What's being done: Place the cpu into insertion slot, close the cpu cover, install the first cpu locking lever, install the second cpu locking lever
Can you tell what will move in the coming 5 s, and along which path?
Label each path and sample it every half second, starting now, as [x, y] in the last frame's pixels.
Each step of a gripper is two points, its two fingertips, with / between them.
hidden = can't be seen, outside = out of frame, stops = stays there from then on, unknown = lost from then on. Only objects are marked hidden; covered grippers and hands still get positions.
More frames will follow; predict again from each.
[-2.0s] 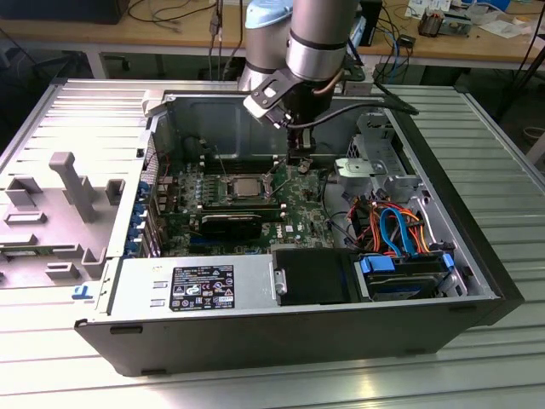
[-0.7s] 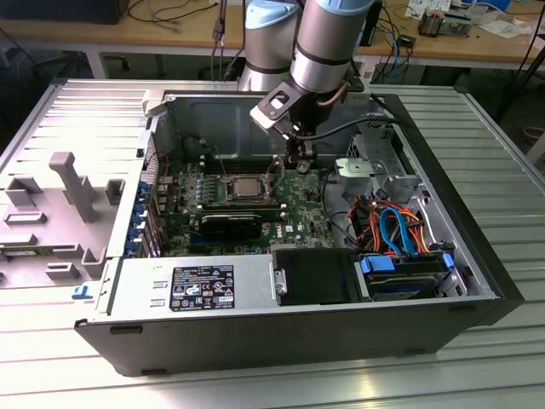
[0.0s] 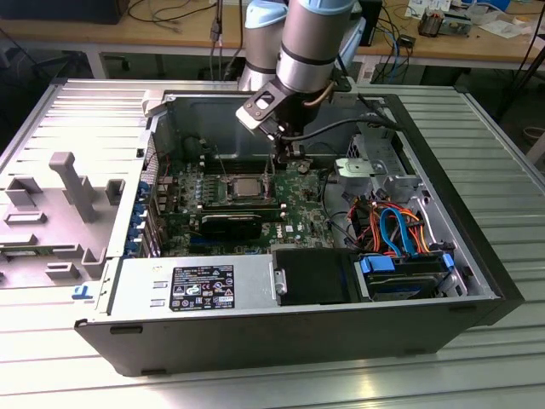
metal CPU socket cover: [268, 174] [261, 177] [248, 187] stops
gripper: [279, 167]/[279, 167] [272, 168]/[272, 168] [256, 172]/[256, 172] [247, 177]/[247, 177] [241, 182]/[241, 181] [238, 185]/[238, 185] [238, 185]/[238, 185] [243, 182]/[243, 181] [248, 177]/[247, 176] [250, 170]/[250, 169] [250, 164]/[250, 164]

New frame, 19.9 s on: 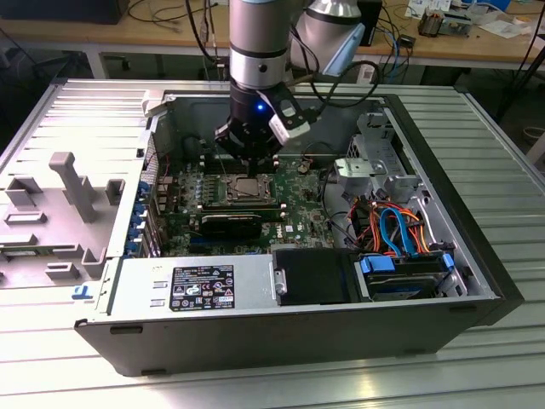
gripper: [252, 173]/[252, 173] [238, 173]/[238, 173] [230, 173]/[229, 173] [221, 172]/[221, 172] [215, 170]/[215, 170] [213, 165]/[212, 165] [211, 161]/[211, 161] [210, 155]/[210, 155] stops

